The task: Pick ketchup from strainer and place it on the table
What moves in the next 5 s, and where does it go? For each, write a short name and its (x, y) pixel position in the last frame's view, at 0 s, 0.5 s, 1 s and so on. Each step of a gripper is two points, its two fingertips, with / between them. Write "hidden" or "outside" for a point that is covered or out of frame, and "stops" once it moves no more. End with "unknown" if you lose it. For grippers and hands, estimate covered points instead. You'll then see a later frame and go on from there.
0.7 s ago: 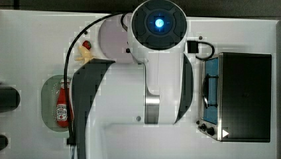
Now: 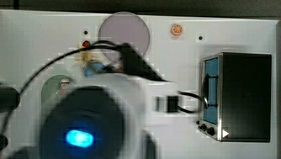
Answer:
red ketchup bottle: (65, 104) (65, 104) (65, 104) (65, 104) (65, 104) (65, 104) (64, 104) (60, 101) (54, 97) (43, 86) (66, 73)
gripper: (140, 102)/(115, 77) (70, 110)/(45, 100) (43, 122)/(18, 118) (58, 115)/(36, 114) (66, 117)/(46, 118) (70, 113)/(50, 114) (73, 112)/(56, 111) (69, 109)/(56, 109) (53, 112)/(39, 109) (44, 100)/(27, 96) (93, 78)/(78, 71)

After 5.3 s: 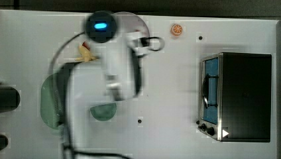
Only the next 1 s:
gripper: (132, 71)/(118, 63) (176, 73)/(163, 64) (159, 91)/(146, 85)

